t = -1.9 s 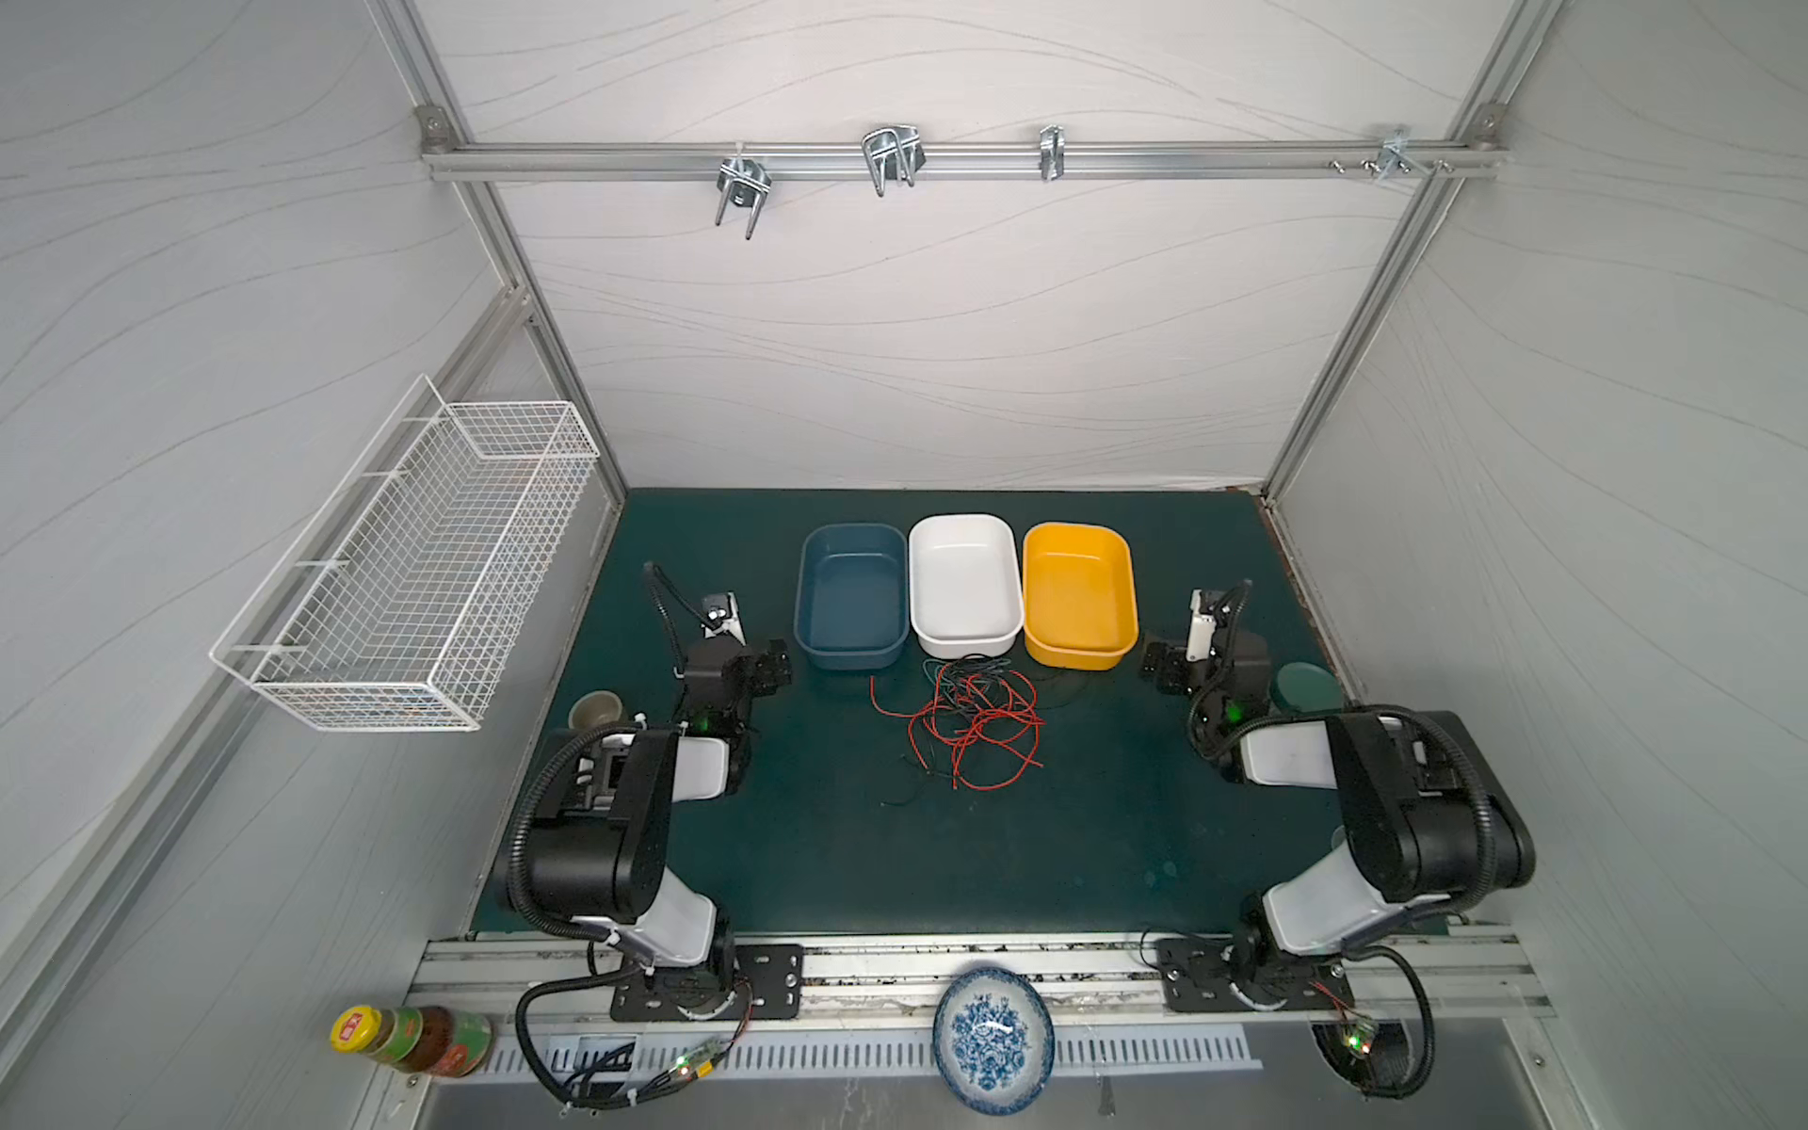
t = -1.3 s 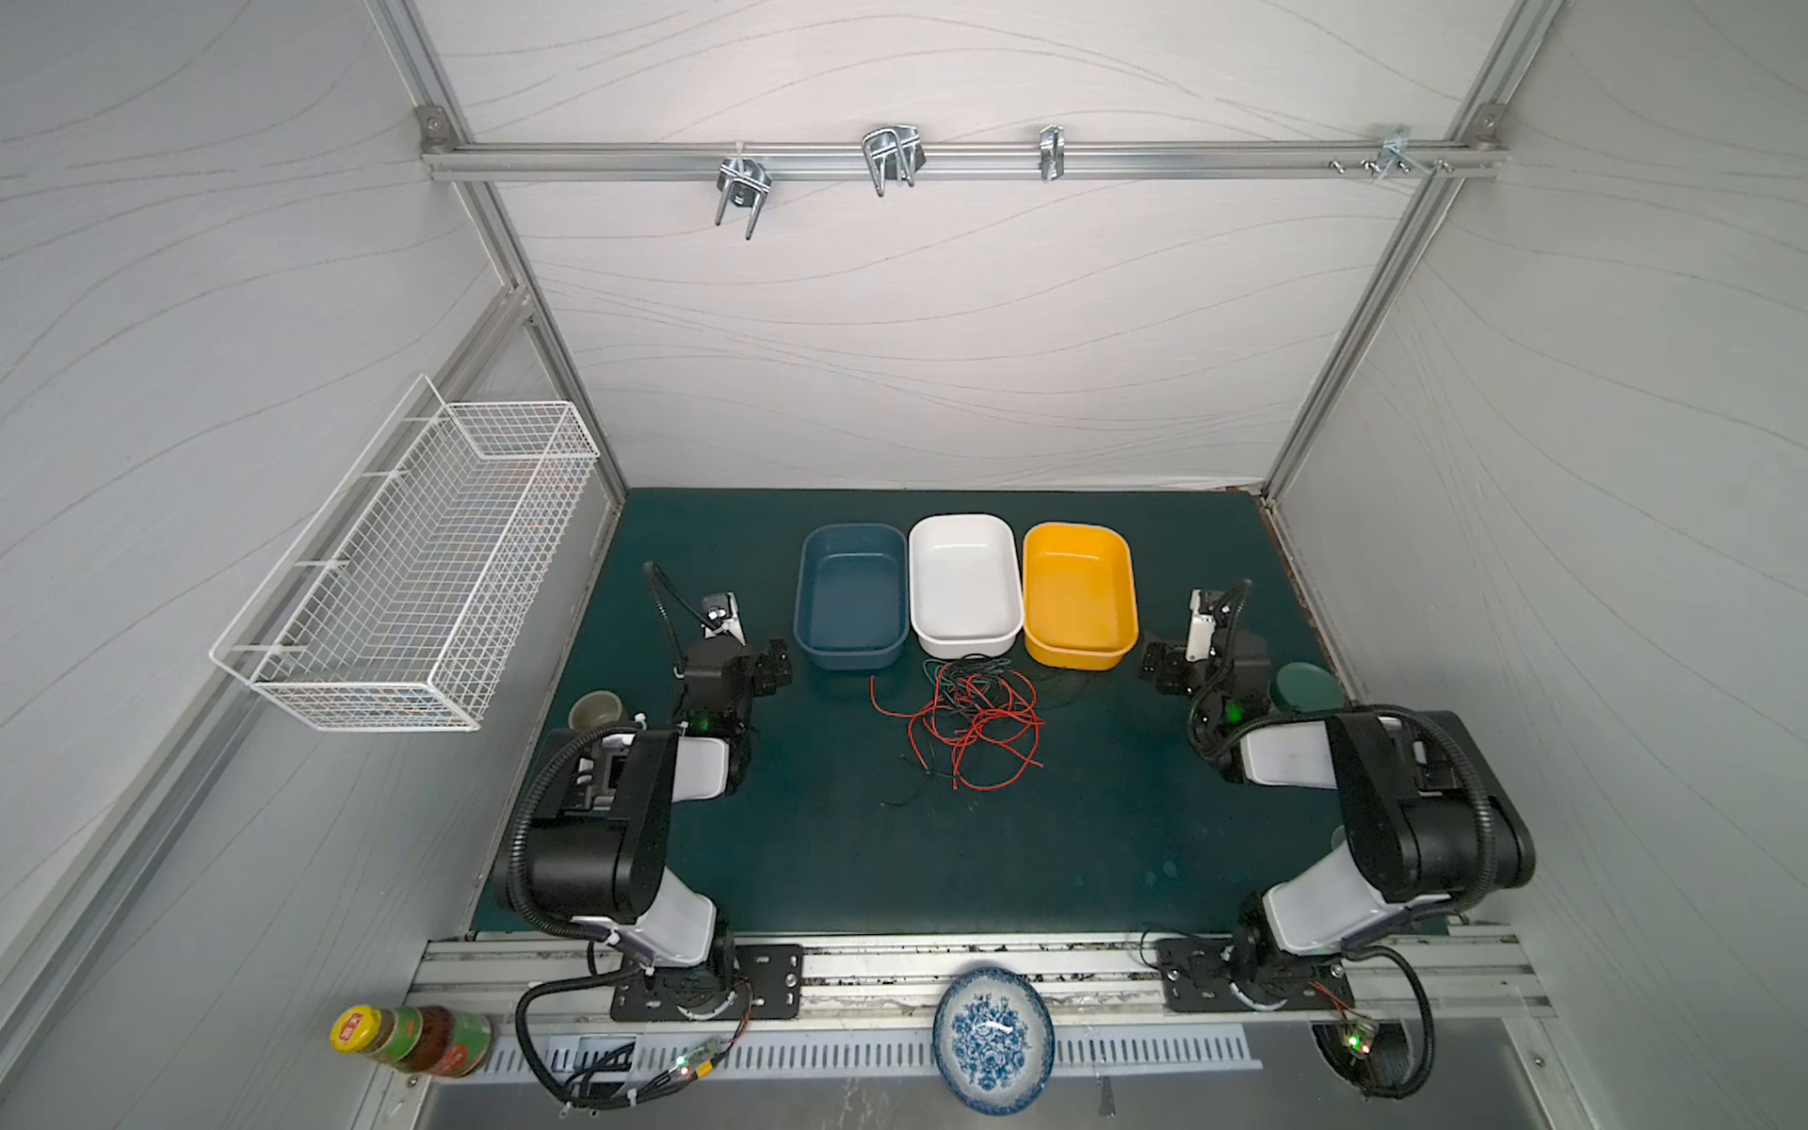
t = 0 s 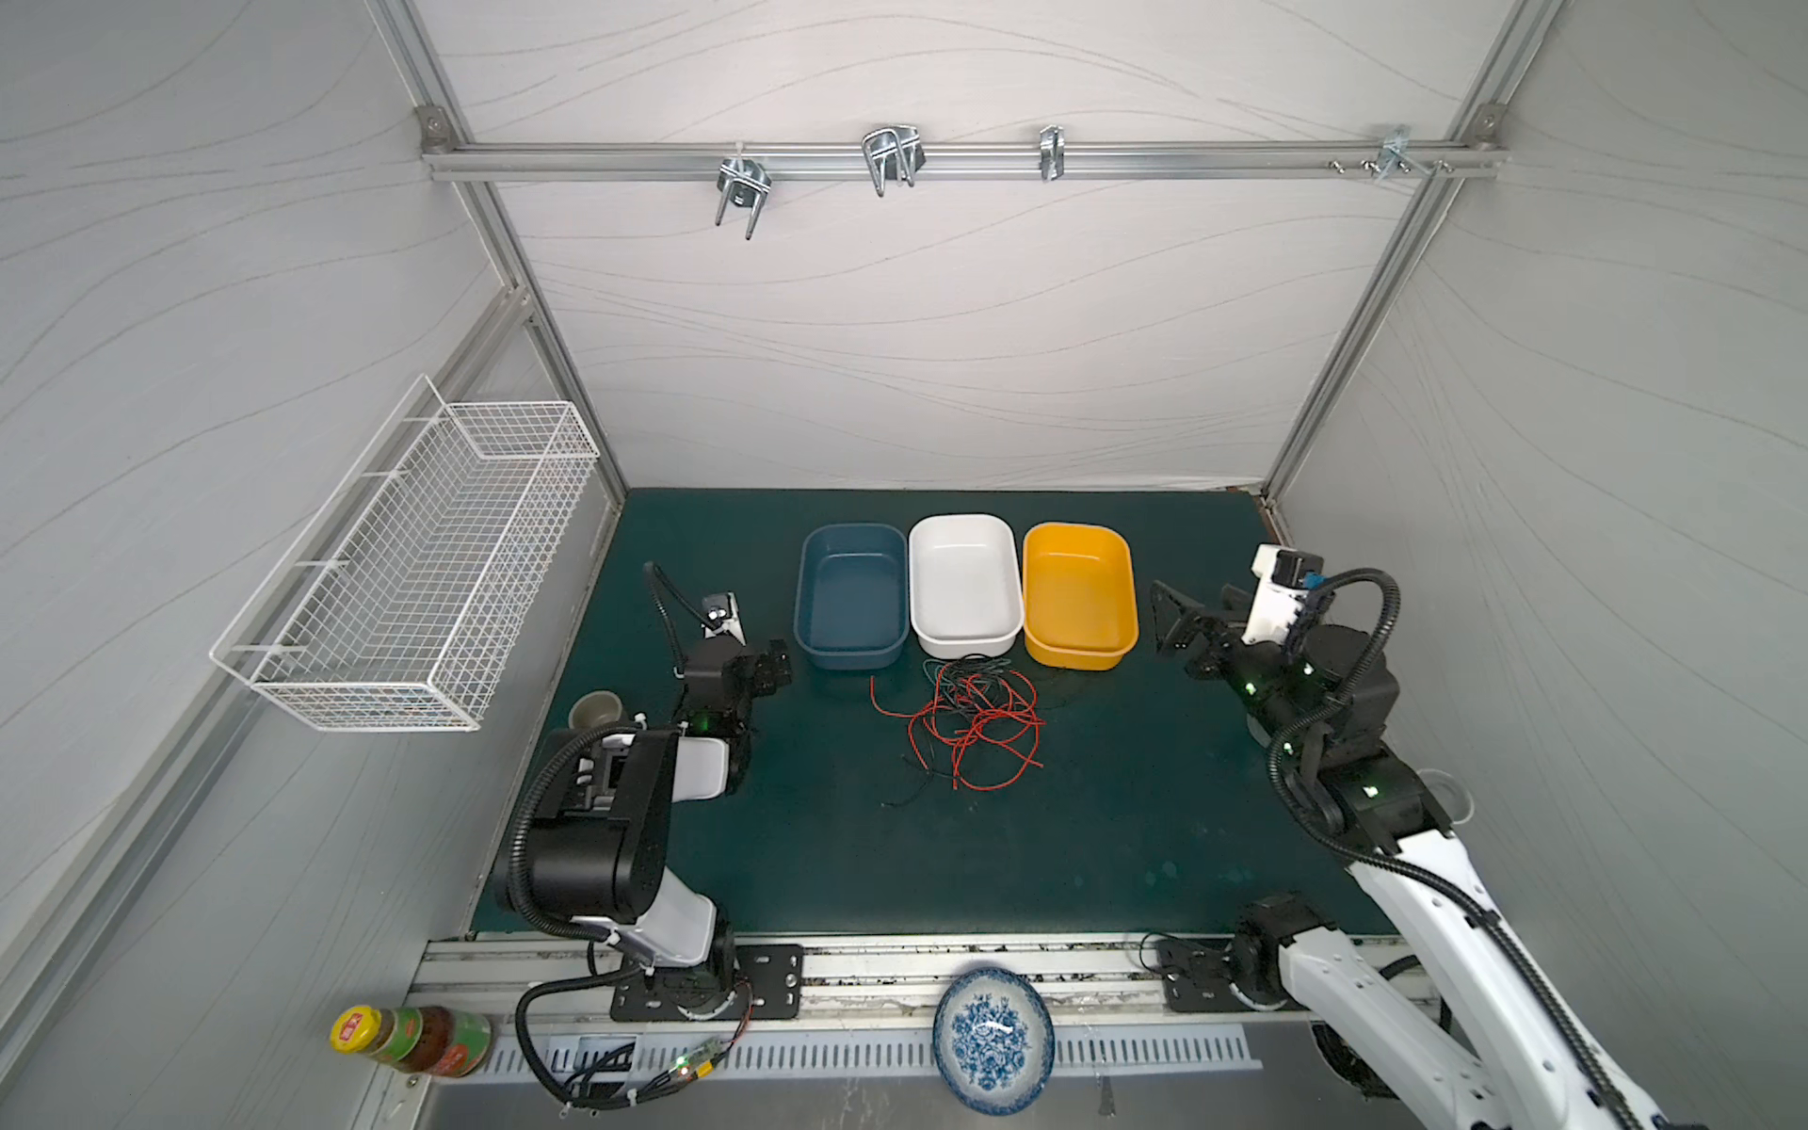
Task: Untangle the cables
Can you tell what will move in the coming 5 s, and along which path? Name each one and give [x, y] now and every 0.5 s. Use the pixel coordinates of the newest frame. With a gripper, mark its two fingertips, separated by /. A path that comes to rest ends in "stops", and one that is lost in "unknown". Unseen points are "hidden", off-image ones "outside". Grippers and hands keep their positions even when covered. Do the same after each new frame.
left gripper: [780, 644]/[785, 670] [744, 581]/[764, 625] [758, 636]/[776, 681] [794, 680]/[807, 725] [805, 689]/[814, 734] [814, 692]/[822, 740] [816, 692]/[825, 740] [818, 694]/[825, 740] stops
right gripper: [1155, 585]/[1158, 647] [1120, 653]/[1111, 701] [1079, 683]/[1075, 730] [1044, 684]/[1041, 730] [1009, 712]/[1020, 757] [997, 703]/[1014, 743] [1006, 701]/[1020, 737] [1020, 697]/[1030, 723] [1023, 695]/[1030, 711] [1020, 692]/[1025, 703] [1000, 670]/[1003, 681]

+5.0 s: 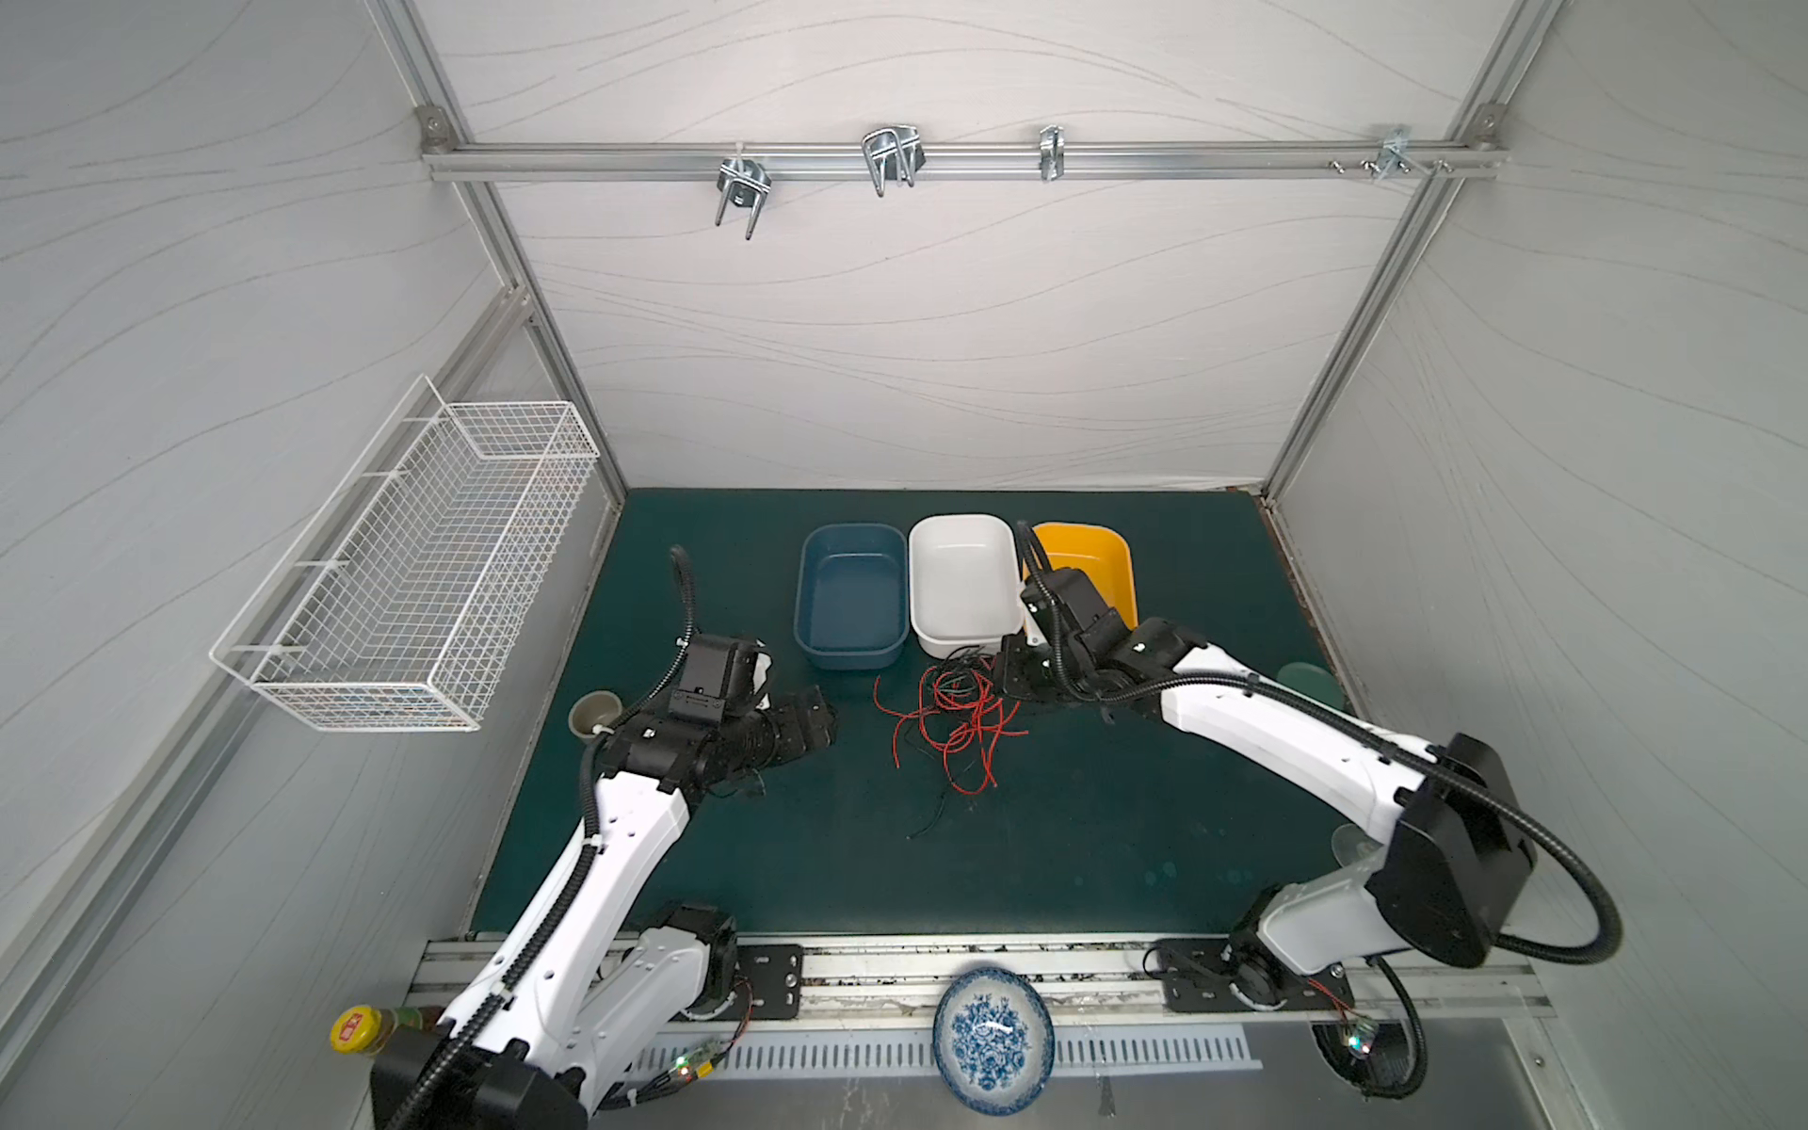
short red cable: [977, 715] [974, 709] [970, 671] [1012, 650] [1064, 632] [1091, 614] [1087, 590] [1082, 589] [1077, 602] [1071, 609] [1068, 613]
black cable: [960, 695] [957, 710] [953, 730] stops
right gripper: [1000, 670]/[1003, 681] [994, 660]/[997, 671] [983, 637]/[985, 646] [1027, 617]/[1030, 626] [1084, 597]/[1087, 606] [1120, 568]/[1120, 579] [1114, 542]/[1114, 553] [1094, 534]/[1097, 546] [1084, 550]/[1089, 559] [1079, 565]/[1086, 573] [1075, 569]/[1085, 582]

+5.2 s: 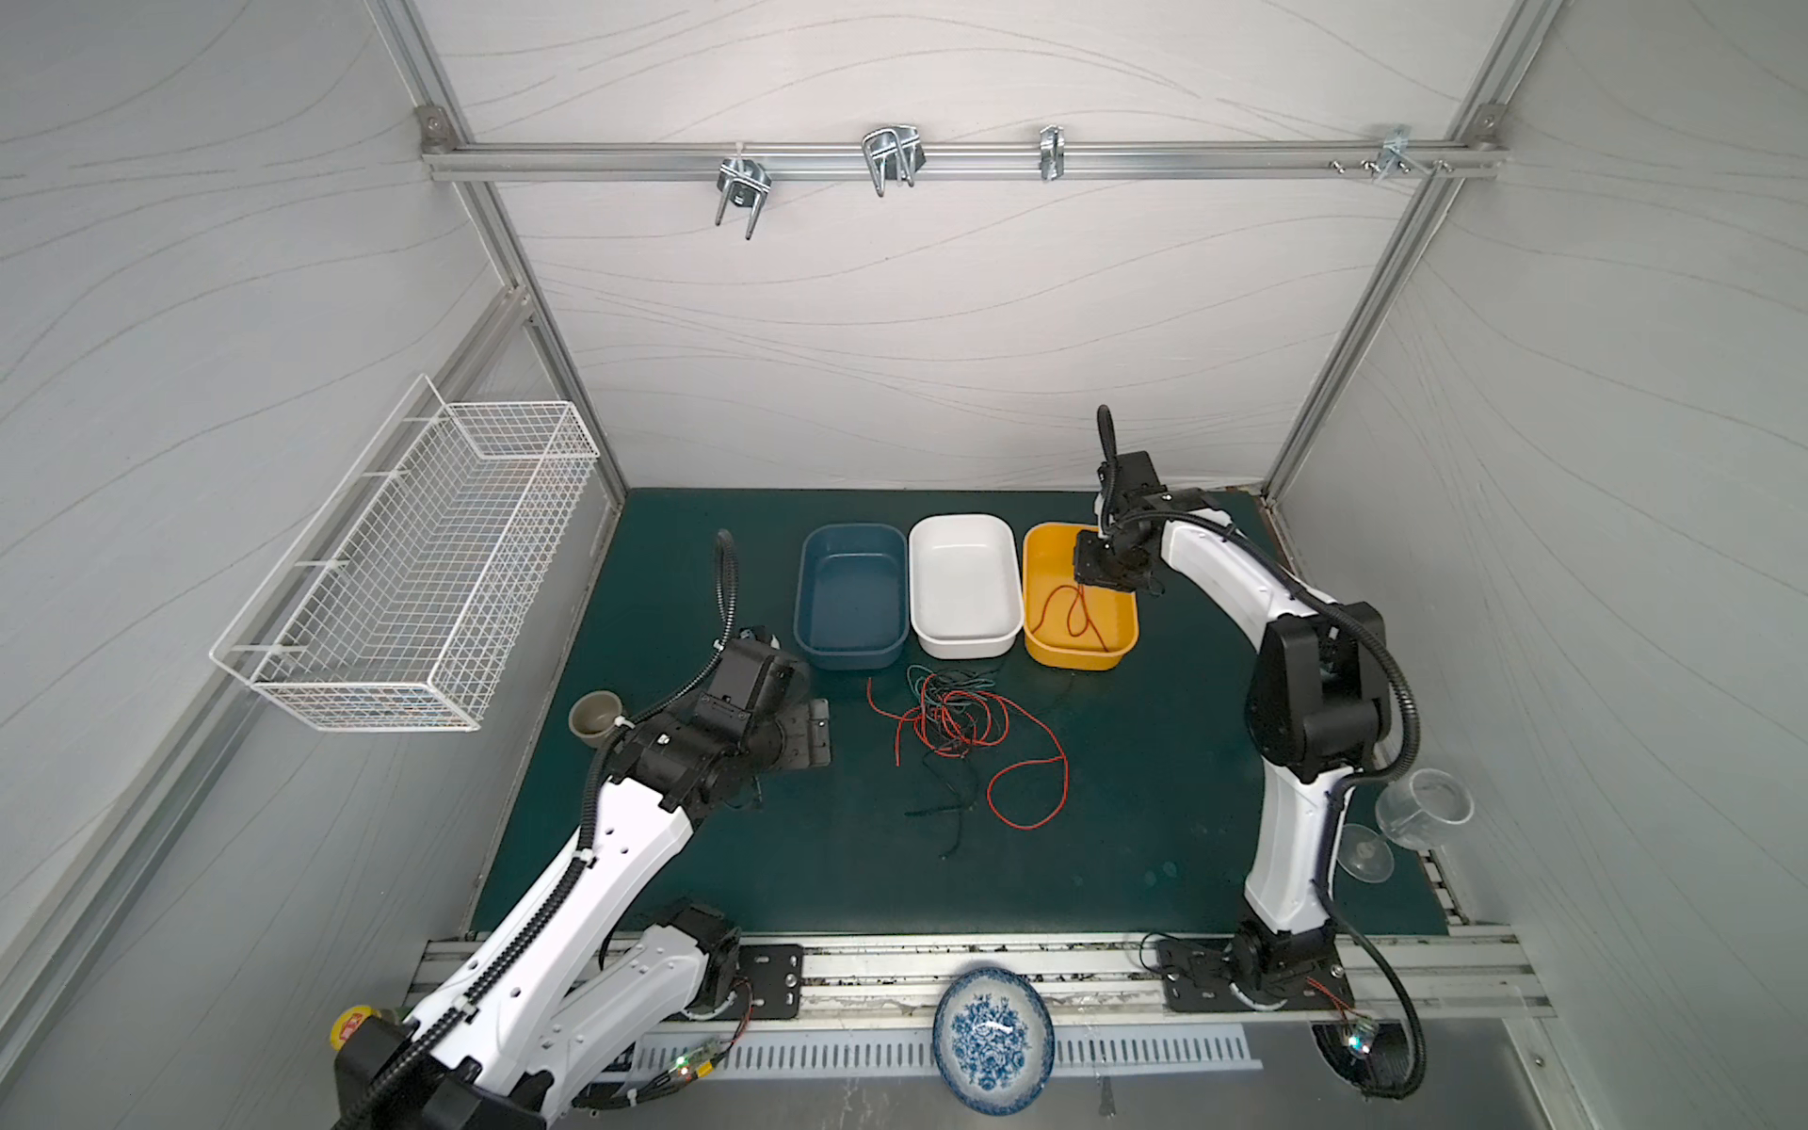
left gripper: [828, 703]/[828, 763] [831, 706]/[831, 766] [845, 712]/[842, 774] [893, 719]/[889, 780] [937, 725]/[925, 783] [980, 732]/[960, 785] [985, 725]/[965, 774] [983, 720]/[963, 765] [976, 713]/[954, 756] [963, 702]/[945, 733] [962, 686]/[949, 703]
right gripper: [1074, 565]/[1085, 582] [1076, 537]/[1079, 568] [1068, 616]/[1079, 661] [1136, 680]/[1151, 734] [1154, 703]/[1170, 761] [1172, 726]/[1189, 788] [1166, 728]/[1185, 793] [1163, 729]/[1184, 795] stops

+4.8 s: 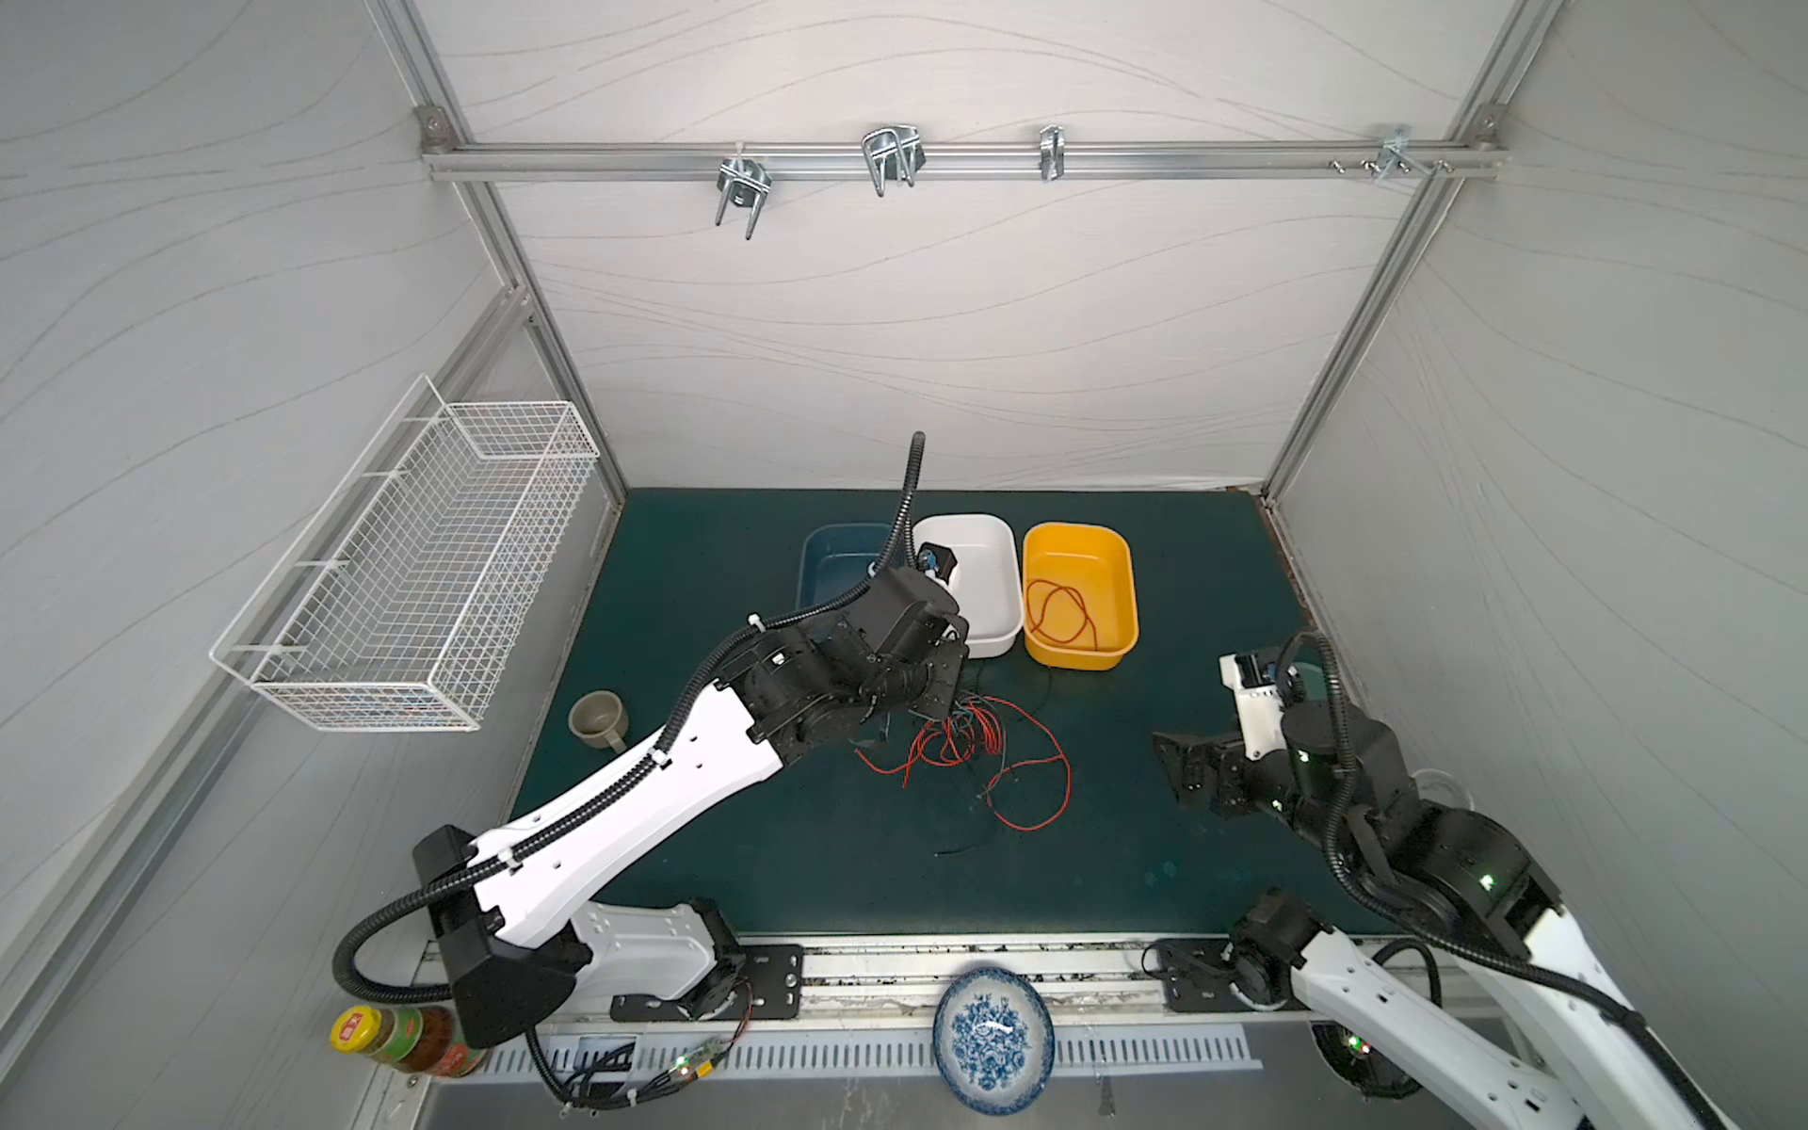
black cable: [963, 723] [960, 709] [992, 648] [996, 645] [997, 647] [996, 650] [995, 654] [1000, 653] [1006, 625] [1008, 608] [1004, 593]
green cable: [946, 709] [946, 712] [965, 685] [967, 696] [969, 709] [969, 716] [969, 723] [972, 743] [981, 775] stops
left gripper: [958, 695]/[944, 715] [969, 672]/[958, 686] [985, 596]/[979, 607] [993, 596]/[987, 607] [1000, 602]/[994, 613] [999, 609]/[993, 619] [998, 615]/[992, 624] [994, 619]/[989, 627] [984, 585]/[981, 596] [990, 564]/[988, 575] [987, 541]/[982, 553]
right gripper: [1153, 734]/[1175, 797] [1153, 737]/[1175, 799] [1139, 745]/[1167, 807] [1084, 738]/[1109, 792] [1025, 729]/[1048, 774] [1013, 723]/[1032, 766] [1000, 717]/[1016, 758] [997, 718]/[1009, 754] [1020, 722]/[1029, 760] [1062, 688]/[1078, 741] [1122, 679]/[1142, 746]

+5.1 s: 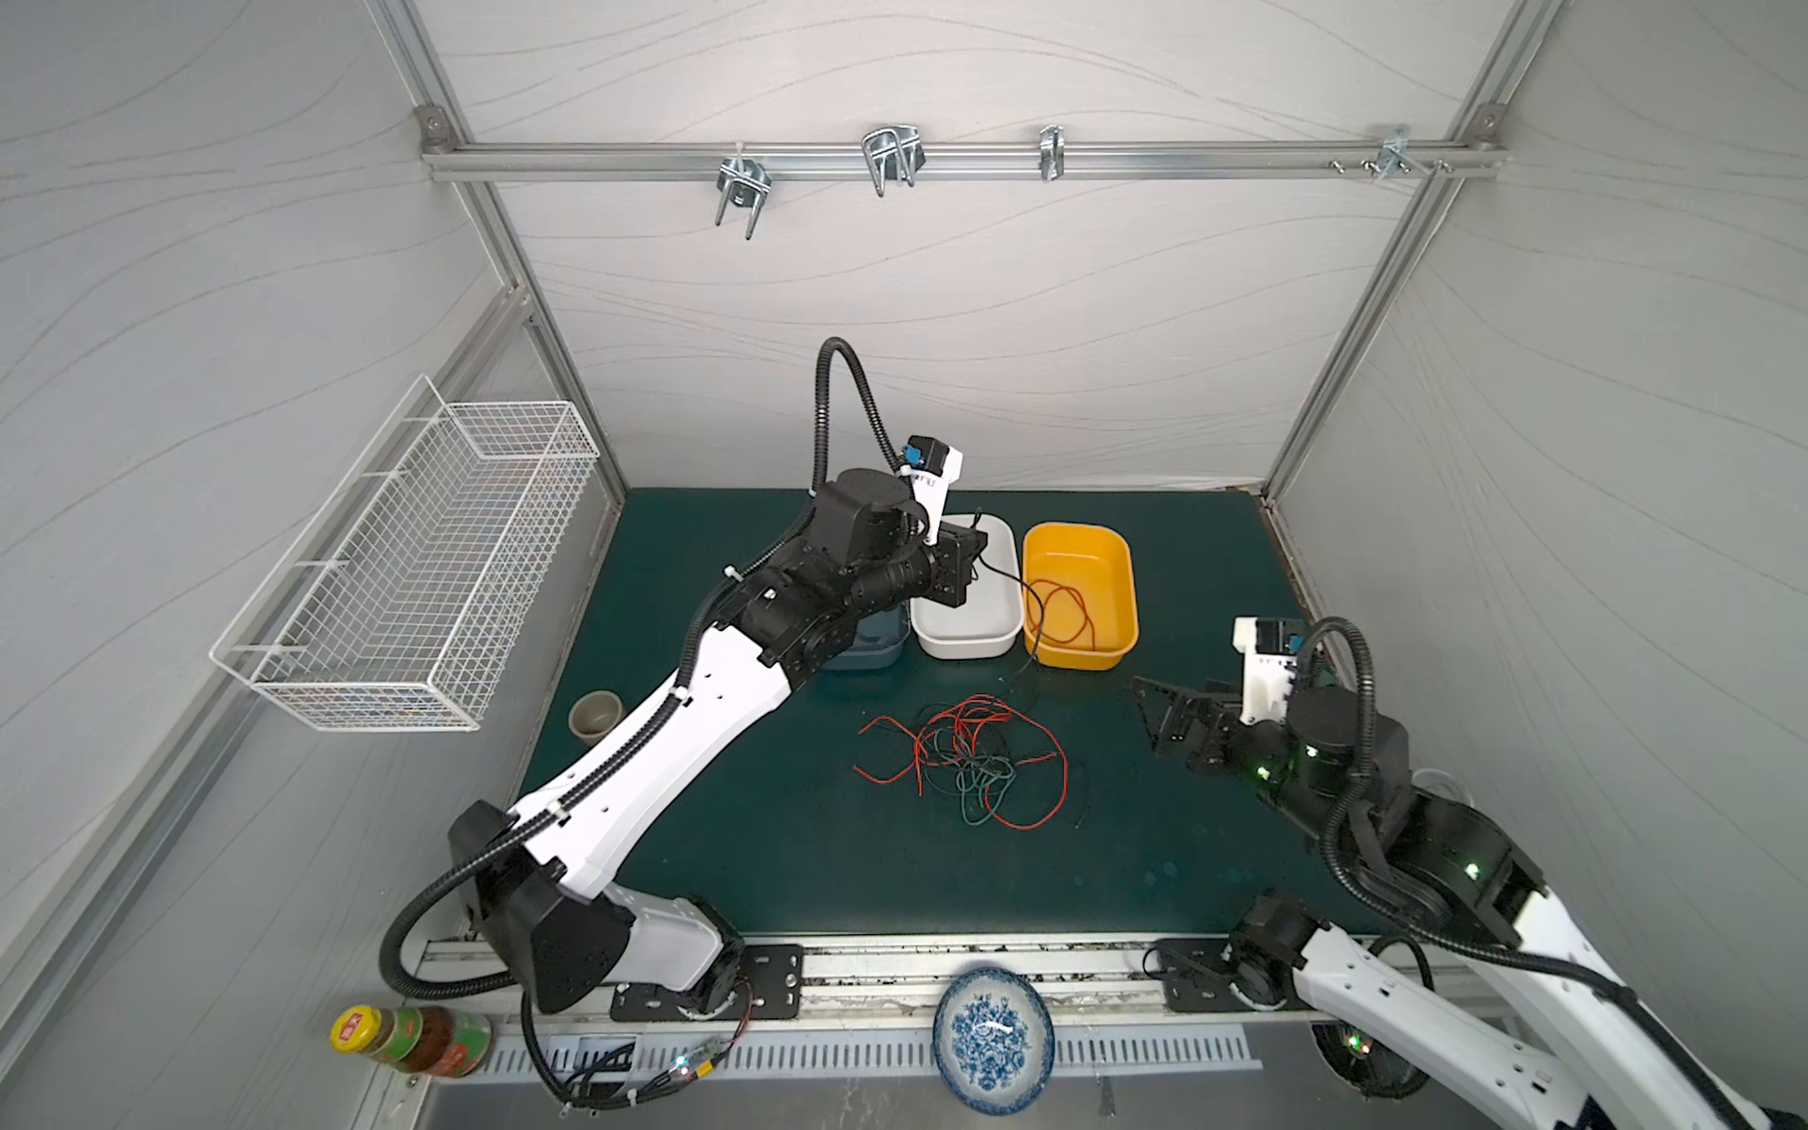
black cable: [1003, 590] [989, 590] [968, 574] [959, 581] [959, 586] stops
left gripper: [986, 537]/[980, 548] [983, 551]/[977, 562] [957, 532]/[949, 541] [948, 546]/[938, 553] [957, 563]/[945, 568] [968, 578]/[954, 584] [977, 589]/[963, 595] [983, 593]/[969, 599] [979, 585]/[963, 590] [955, 571]/[935, 576] [974, 594]/[946, 600]
right gripper: [1136, 678]/[1155, 749] [1153, 718]/[1178, 788] [1153, 725]/[1178, 795] [1149, 730]/[1178, 801] [1145, 732]/[1176, 802] [1141, 732]/[1170, 800] stops

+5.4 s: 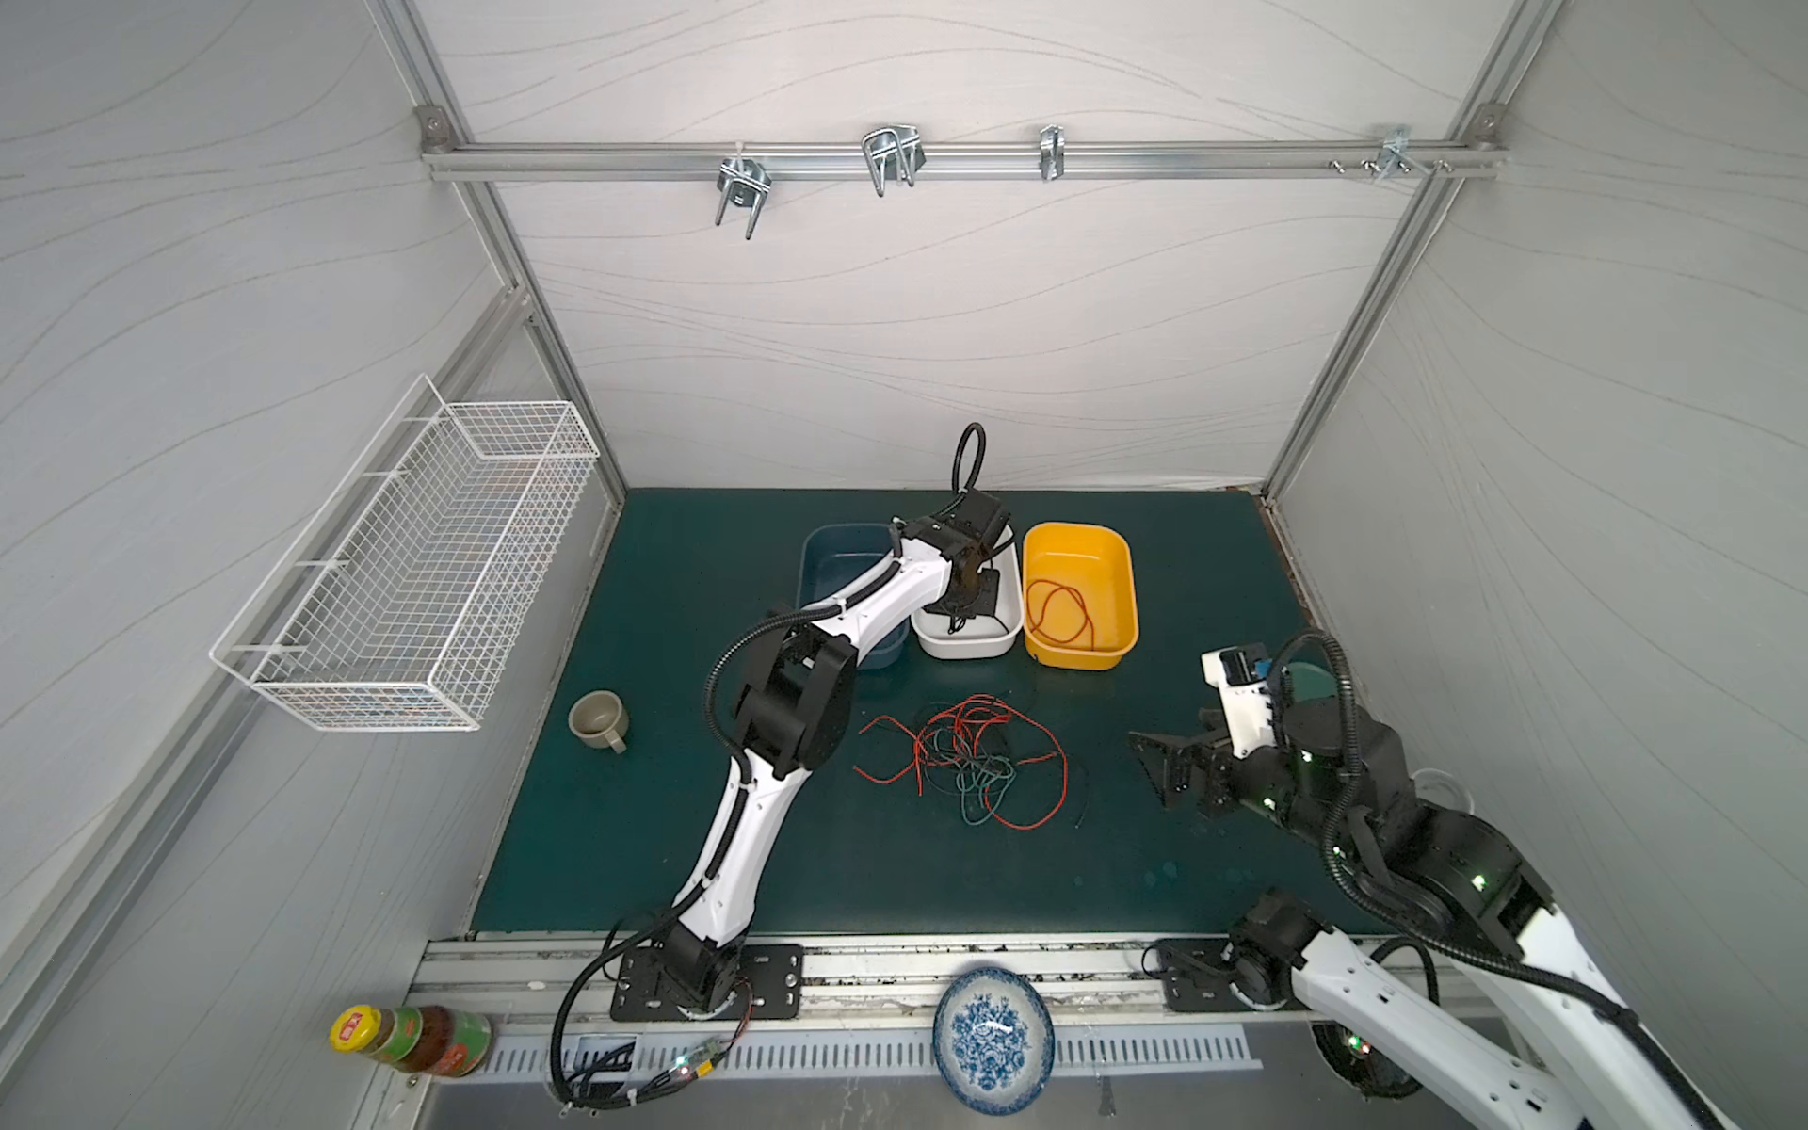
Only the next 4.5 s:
green cable: [983, 783] [983, 783] [983, 783] [983, 783] [983, 783] [983, 783] [982, 780] [979, 766] stops
left gripper: [989, 613]/[955, 619] [996, 584]/[957, 587] [972, 528]/[966, 579] [903, 624]/[894, 678] [859, 679]/[850, 735] [864, 686]/[852, 739] [875, 696]/[861, 747] [886, 699]/[869, 754] [906, 705]/[892, 760] [939, 706]/[931, 757]
right gripper: [1130, 734]/[1161, 802] [1130, 734]/[1161, 802] [1122, 737]/[1155, 805] [1037, 753]/[1065, 814] [977, 745]/[995, 793] [986, 729]/[997, 763] [987, 724]/[995, 748] [992, 699]/[999, 716] [990, 677]/[994, 690] [995, 688]/[998, 699]

